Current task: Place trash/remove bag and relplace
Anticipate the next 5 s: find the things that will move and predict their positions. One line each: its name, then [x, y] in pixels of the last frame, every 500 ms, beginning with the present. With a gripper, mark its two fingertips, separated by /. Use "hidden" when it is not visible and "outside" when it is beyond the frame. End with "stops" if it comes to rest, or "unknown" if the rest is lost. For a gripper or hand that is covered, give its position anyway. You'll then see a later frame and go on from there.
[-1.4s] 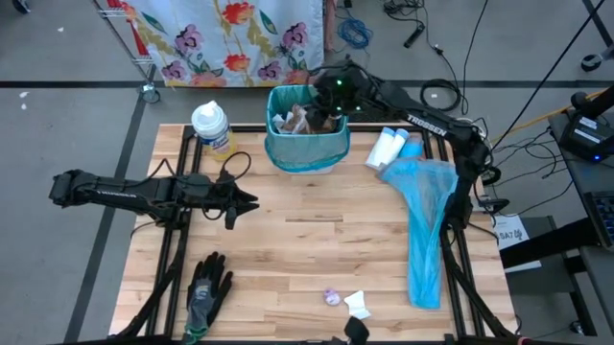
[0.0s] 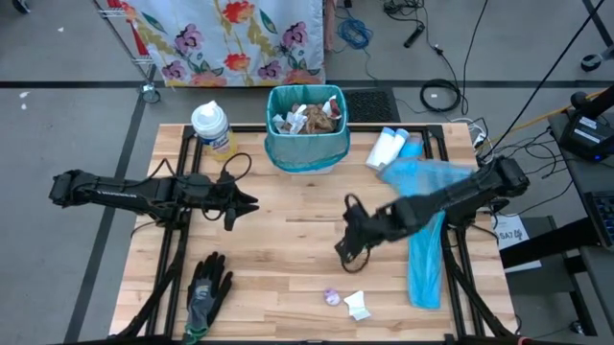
crumpled purple paper ball: [331, 296] hidden hidden hidden [319, 132] [314, 111] [305, 112] stops
robot's right gripper: [343, 247]/[350, 241] [332, 284]/[339, 278] [330, 300]/[336, 295] [335, 254]/[336, 254] [319, 163]/[320, 162] [310, 111]/[312, 109] [312, 110]/[319, 102] [340, 163]/[347, 158] [350, 241]/[359, 237] [371, 309]/[374, 298] [362, 320]/[362, 309]

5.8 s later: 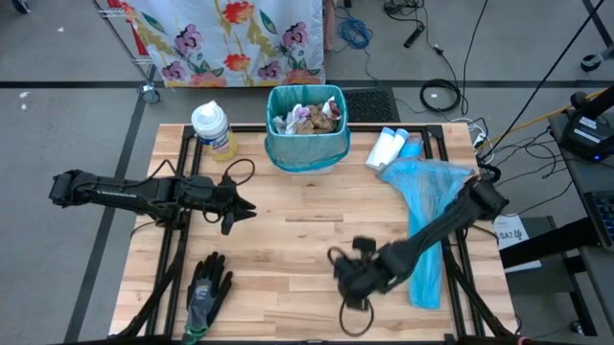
white paper scrap: hidden [314, 179] [311, 145] [310, 125] [311, 125] [311, 125] [311, 125] [311, 125] [311, 125] [309, 125] [308, 135]
robot's left gripper: [256, 209]/[257, 215] [258, 207]/[259, 213] [258, 206]/[259, 213] [258, 198]/[260, 204] [258, 200]/[259, 207] [258, 203]/[259, 209] [257, 204]/[259, 209] [261, 197]/[261, 197] [273, 171]/[273, 171] [263, 135]/[263, 135] [275, 127]/[275, 127]
robot's right gripper: [348, 275]/[348, 275] [312, 190]/[312, 190] [308, 111]/[309, 110] [311, 113]/[318, 105] [329, 146]/[334, 140] [332, 185]/[333, 185] [345, 205]/[345, 205] [339, 193]/[339, 193] [352, 126]/[352, 126] [343, 92]/[343, 92] [330, 100]/[330, 100]

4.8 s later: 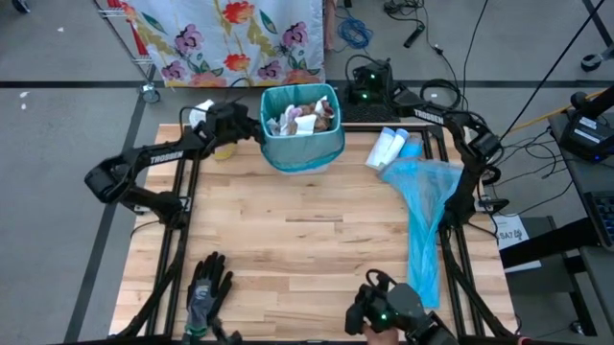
crumpled purple paper ball: [295, 113] [301, 136] [298, 175] [300, 196] [300, 196] [300, 196] [299, 195] [297, 194] [318, 189] stops
white paper scrap: [305, 125] [312, 150] [308, 194] [309, 216] [309, 216] [309, 216] [314, 202] [319, 184] [334, 175] stops
white trash bin: [302, 128] [309, 148] [306, 185] [307, 207] [307, 207] [307, 206] [307, 200] [306, 192] [323, 181] stops
teal bin liner with trash: [302, 127] [309, 147] [306, 185] [307, 207] [307, 207] [307, 206] [307, 199] [306, 191] [323, 181] stops
robot's left gripper: [268, 122]/[268, 122] [279, 143]/[279, 143] [275, 168]/[275, 168] [253, 179]/[253, 179] [247, 178]/[247, 178] [270, 173]/[270, 173] [276, 193]/[276, 193] [281, 217]/[281, 217] [281, 208]/[281, 208] [276, 210]/[276, 210] [273, 212]/[273, 212]
robot's right gripper: [332, 93]/[332, 93] [335, 114]/[335, 114] [346, 149]/[346, 149] [367, 159]/[367, 159] [373, 226]/[373, 226] [333, 253]/[333, 253] [345, 223]/[345, 223] [354, 183]/[354, 183] [394, 187]/[394, 187] [376, 192]/[376, 192] [357, 196]/[357, 196]

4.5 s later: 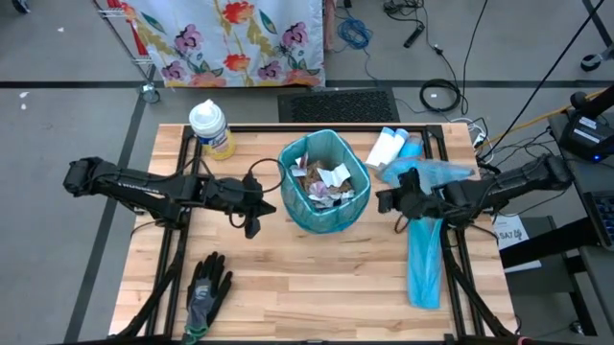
white paper scrap: [334, 175] [332, 179] [331, 183] stops
robot's left gripper: [276, 210]/[276, 210] [273, 212]/[273, 212] [271, 207]/[271, 207] [271, 206]/[271, 206] [270, 206]/[271, 208] [269, 221]/[271, 222] [270, 223]/[271, 223] [273, 217]/[277, 215] [286, 215]/[290, 214] [290, 213]/[290, 213] [285, 207]/[285, 207]
robot's right gripper: [376, 192]/[376, 192] [357, 196]/[357, 196] [352, 201]/[352, 201] [356, 218]/[356, 218] [366, 215]/[366, 215] stops

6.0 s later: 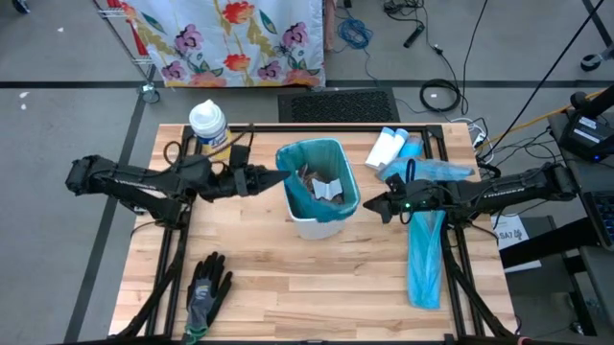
white paper scrap: [326, 189] [321, 192] [317, 196] [312, 199] [312, 199] [312, 199] [312, 199] [312, 199] [312, 199] [309, 195] [306, 197]
white trash bin: [319, 188] [313, 188] [308, 189] [303, 190] stops
teal bin liner with trash: [318, 180] [313, 181] [308, 183] stops
robot's left gripper: [292, 173]/[292, 173] [288, 147]/[288, 147] [280, 165]/[280, 165] [284, 178]/[284, 178] [288, 180]/[288, 180] [287, 185]/[288, 186] [287, 190]/[287, 191] [287, 190]/[287, 191] [287, 191]/[287, 191] [287, 190]/[287, 191] [293, 195]/[293, 196]
robot's right gripper: [363, 205]/[363, 205] [362, 201]/[362, 201] [360, 196]/[360, 196] [359, 188]/[358, 187] [345, 184]/[344, 181] [341, 168]/[341, 168] [351, 183]/[351, 183] [344, 186]/[346, 185] [343, 185]/[344, 184] [343, 162]/[343, 162] [355, 134]/[355, 134]

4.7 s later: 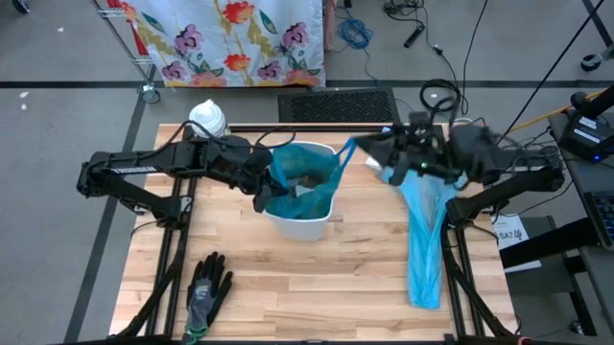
robot's left gripper: [288, 190]/[288, 191] [296, 195]/[296, 195] [298, 185]/[298, 186] [295, 196]/[295, 198] [287, 184]/[286, 190] [262, 185]/[264, 192] [256, 181]/[257, 189] [253, 171]/[255, 178] [275, 162]/[276, 163] [280, 170]/[280, 170] [280, 169]/[281, 169]
robot's right gripper: [354, 140]/[354, 140] [341, 154]/[341, 154] [311, 174]/[311, 174] [307, 176]/[308, 174] [307, 176]/[308, 175] [306, 177]/[307, 175] [306, 175]/[307, 173] [299, 175]/[300, 173] [298, 171]/[300, 170] [293, 166]/[295, 164] [287, 170]/[290, 166]

